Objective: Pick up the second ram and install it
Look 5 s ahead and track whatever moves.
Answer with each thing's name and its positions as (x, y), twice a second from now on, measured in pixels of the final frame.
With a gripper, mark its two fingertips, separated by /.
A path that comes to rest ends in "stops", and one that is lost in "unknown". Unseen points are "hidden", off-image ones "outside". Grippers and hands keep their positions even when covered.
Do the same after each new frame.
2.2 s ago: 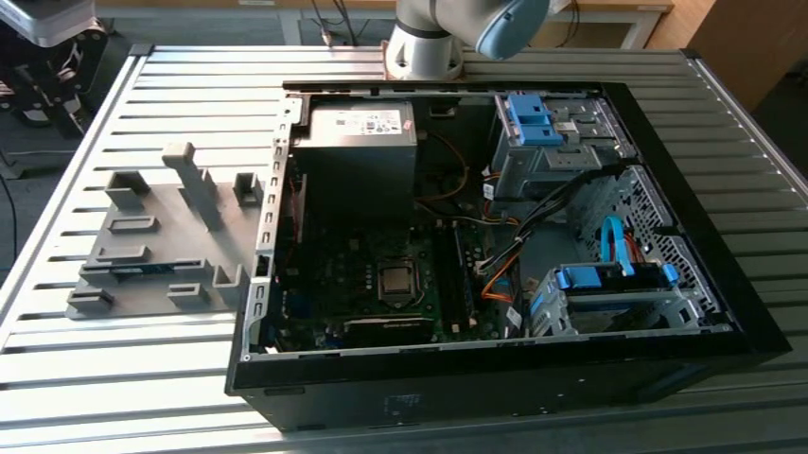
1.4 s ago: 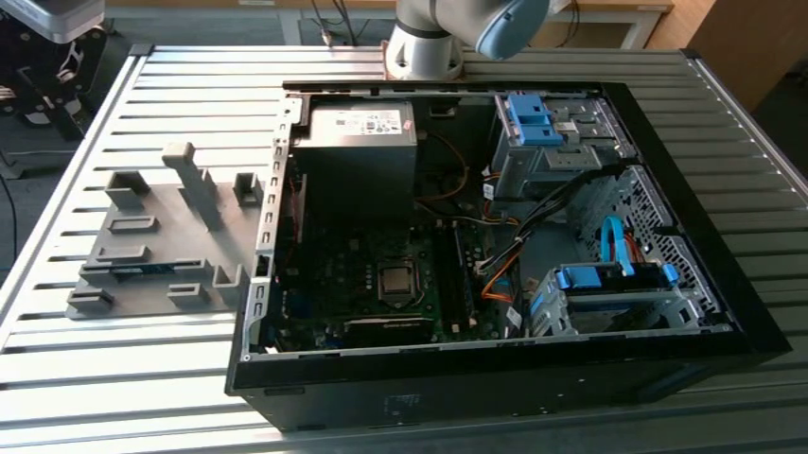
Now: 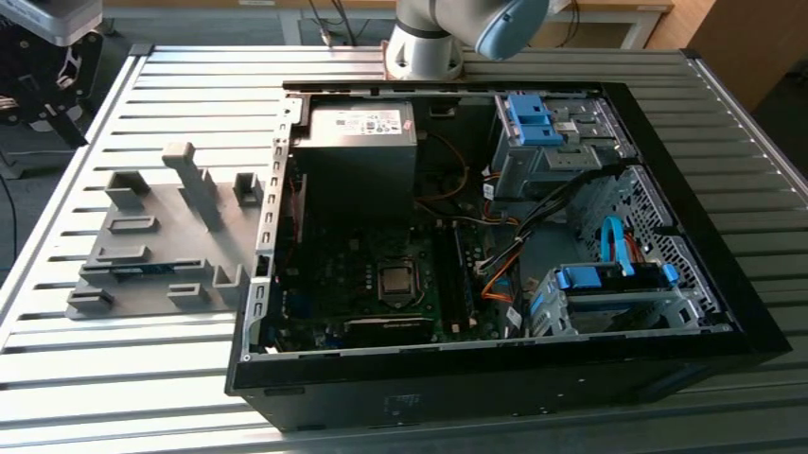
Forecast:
gripper: (79, 143)/(78, 143) (80, 144)/(79, 144) (80, 145)/(80, 145) (81, 146)/(80, 146) (80, 148)/(80, 148) (80, 150)/(79, 151) (81, 152)/(80, 152) (83, 154)/(82, 154) (84, 156)/(84, 157) (87, 160)/(86, 160) (88, 162)/(88, 163)

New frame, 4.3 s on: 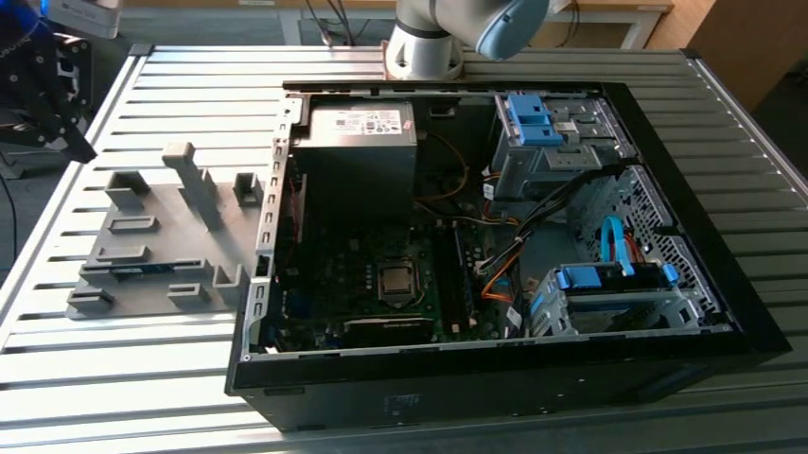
gripper: (86, 158)/(85, 159) (88, 161)/(87, 162) (89, 164)/(89, 164) (84, 168)/(83, 168) (81, 170)/(80, 171) (82, 172)/(82, 173) (85, 169)/(79, 179) (88, 167)/(77, 187) (89, 170)/(76, 194) (92, 175)/(80, 199) (96, 180)/(84, 204)

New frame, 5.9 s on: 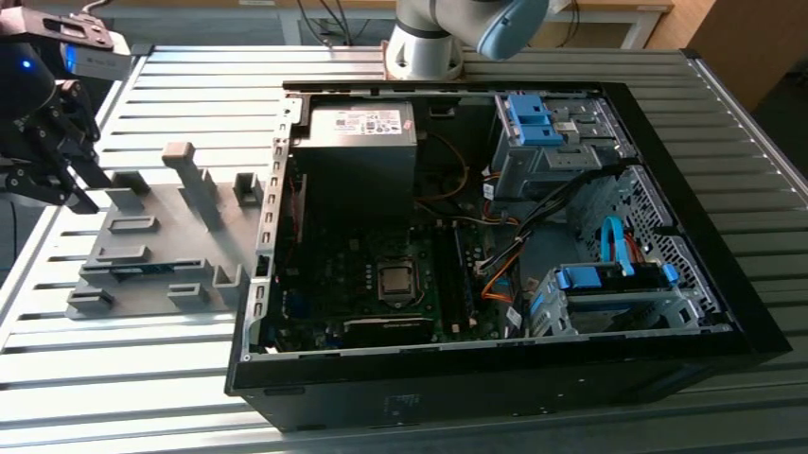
gripper: (102, 186)/(90, 211) (103, 190)/(92, 214) (105, 196)/(94, 220) (106, 197)/(95, 222) (106, 199)/(95, 223) (107, 201)/(96, 226) (109, 205)/(98, 229) (111, 209)/(100, 233) (114, 213)/(104, 237) (116, 216)/(106, 240) (118, 218)/(109, 242)

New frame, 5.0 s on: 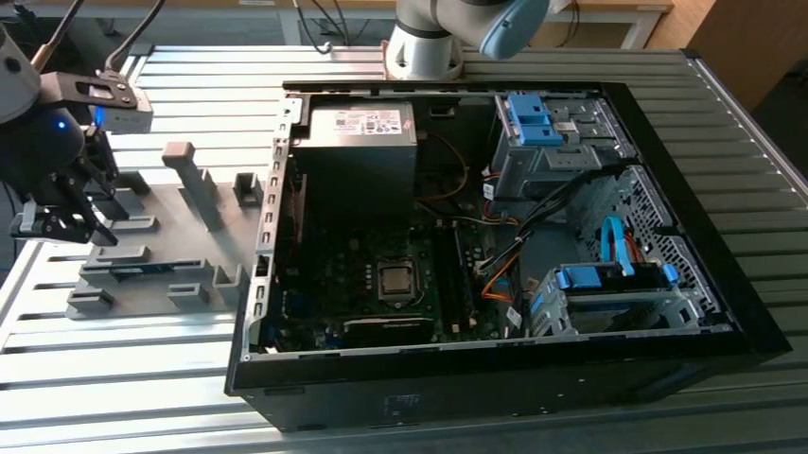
gripper: (118, 218)/(109, 242) (122, 223)/(112, 247) (123, 227)/(115, 251) (125, 229)/(117, 253) (127, 232)/(119, 255) (129, 235)/(121, 259) (132, 238)/(124, 262) (135, 241)/(127, 264) stops

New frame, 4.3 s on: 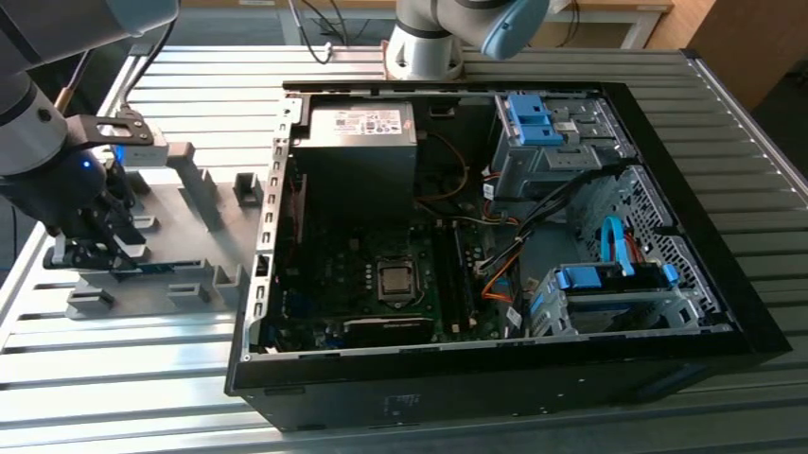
gripper: (136, 243)/(128, 267) (137, 244)/(129, 267) (137, 247)/(130, 270) (140, 250)/(132, 273) (142, 252)/(134, 276) (143, 254)/(136, 277) (144, 256)/(137, 279) (144, 260)/(139, 277) stops

